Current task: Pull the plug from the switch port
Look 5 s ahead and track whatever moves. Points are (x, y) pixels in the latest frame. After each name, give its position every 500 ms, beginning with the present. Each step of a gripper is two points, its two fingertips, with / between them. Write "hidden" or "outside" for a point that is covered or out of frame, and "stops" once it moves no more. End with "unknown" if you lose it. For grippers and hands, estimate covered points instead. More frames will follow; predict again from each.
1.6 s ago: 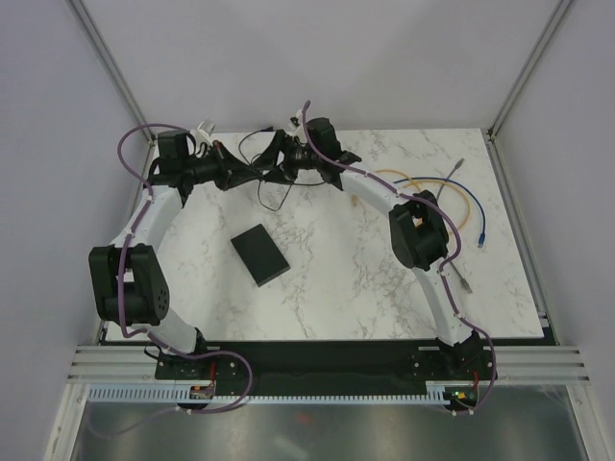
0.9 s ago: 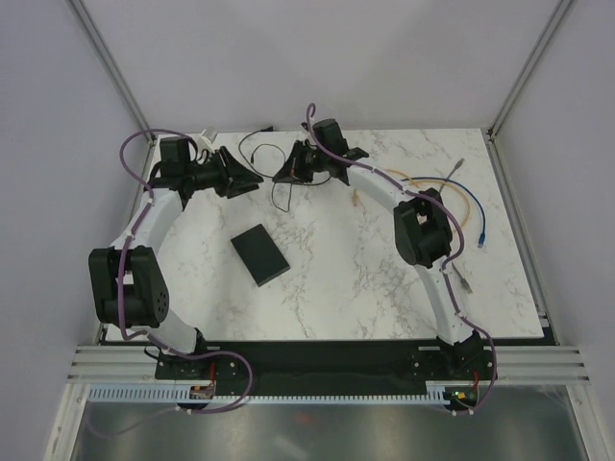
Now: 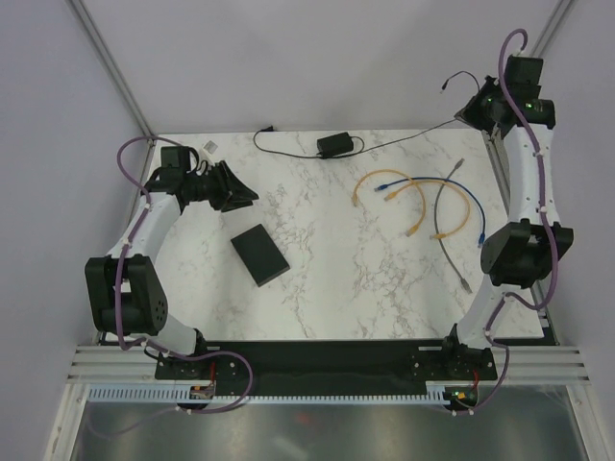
robot's left gripper: (252, 201)/(257, 196) (253, 206)/(258, 201) (251, 199)/(256, 194) (251, 191)/(257, 184) (283, 155)/(286, 143) (281, 159)/(281, 146) (276, 140)/(276, 140) (289, 114)/(289, 114) (347, 145)/(347, 145) (331, 171)/(331, 171) (317, 167)/(317, 167)
robot's right gripper: (459, 116)/(459, 116) (501, 124)/(501, 124) (426, 142)/(437, 148) (386, 135)/(409, 151) (368, 177)/(394, 190) (377, 177)/(402, 190) (376, 177)/(401, 190) (377, 172)/(402, 185) (389, 166)/(415, 180) (401, 186)/(428, 199) (421, 187)/(436, 201)

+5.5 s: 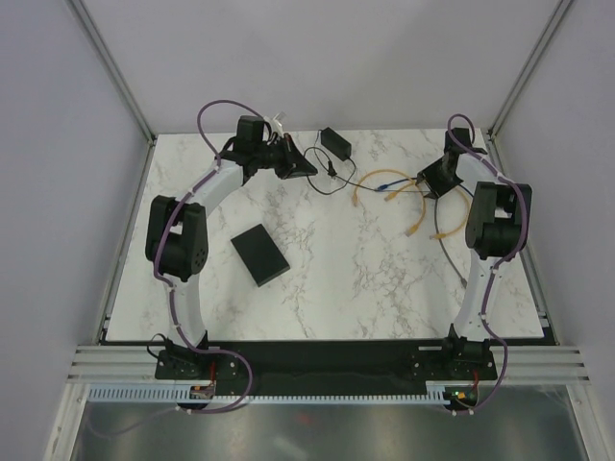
robot's left gripper: (316, 171)/(316, 171) (307, 169)/(307, 169) (287, 163)/(287, 163) (289, 164)/(290, 163) (267, 170)/(275, 163) (233, 203)/(243, 196) (233, 243)/(238, 240) (233, 273)/(233, 273) (233, 249)/(233, 248) (258, 214)/(258, 214) (257, 213)/(257, 213)
robot's right gripper: (418, 184)/(426, 196) (425, 174)/(425, 174) (348, 151)/(348, 151) (322, 156)/(323, 156) (317, 173)/(338, 186) (328, 169)/(356, 174) (295, 214)/(307, 214) (296, 270)/(297, 270) (288, 259)/(288, 259) (263, 268)/(263, 268) (308, 255)/(308, 255)

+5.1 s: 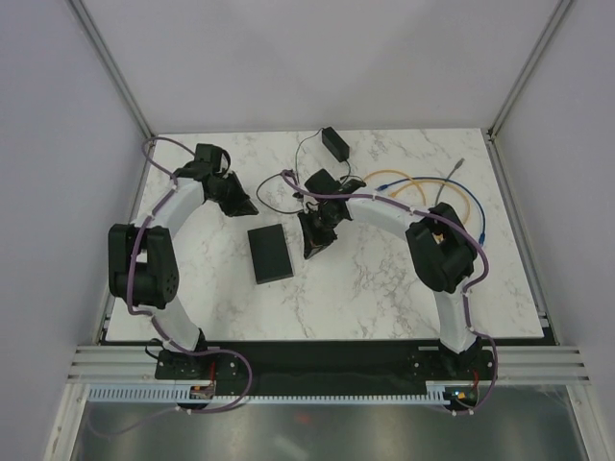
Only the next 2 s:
robot's left gripper: (256, 211)/(256, 211) (246, 236)/(246, 236) (256, 230)/(256, 230) (271, 214)/(271, 214) (257, 193)/(258, 192)
robot's right gripper: (306, 256)/(306, 256) (300, 262)/(300, 262) (290, 267)/(290, 267) (274, 264)/(274, 264) (325, 253)/(327, 254)

